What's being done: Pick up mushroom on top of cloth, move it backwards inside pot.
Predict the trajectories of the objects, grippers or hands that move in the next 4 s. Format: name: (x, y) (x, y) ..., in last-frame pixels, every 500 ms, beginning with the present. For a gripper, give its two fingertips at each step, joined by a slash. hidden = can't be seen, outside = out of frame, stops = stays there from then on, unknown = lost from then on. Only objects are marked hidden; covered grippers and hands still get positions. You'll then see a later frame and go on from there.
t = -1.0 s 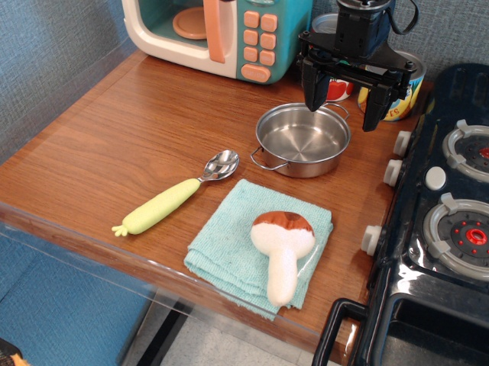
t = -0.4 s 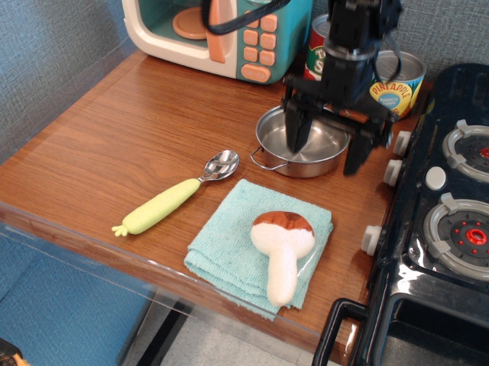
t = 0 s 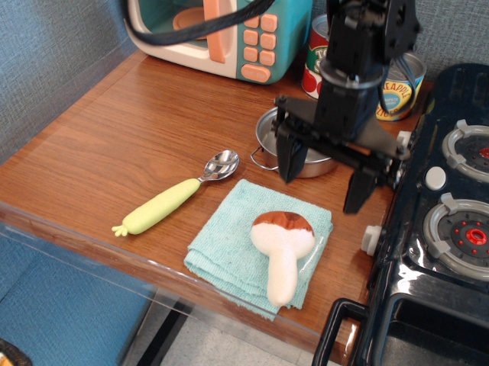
white and brown plush mushroom: (283, 251) (283, 251) (283, 251) (280, 241) (274, 209) (283, 136) (286, 117) (296, 125) (301, 130)
black robot gripper: (287, 181)/(350, 213) (268, 212)/(330, 249) (250, 223)/(309, 258) (247, 224)/(302, 254) (255, 197)/(293, 214) (263, 128)/(296, 139) (267, 109)/(298, 120) (268, 97)/(312, 112) (265, 87)/(319, 106)

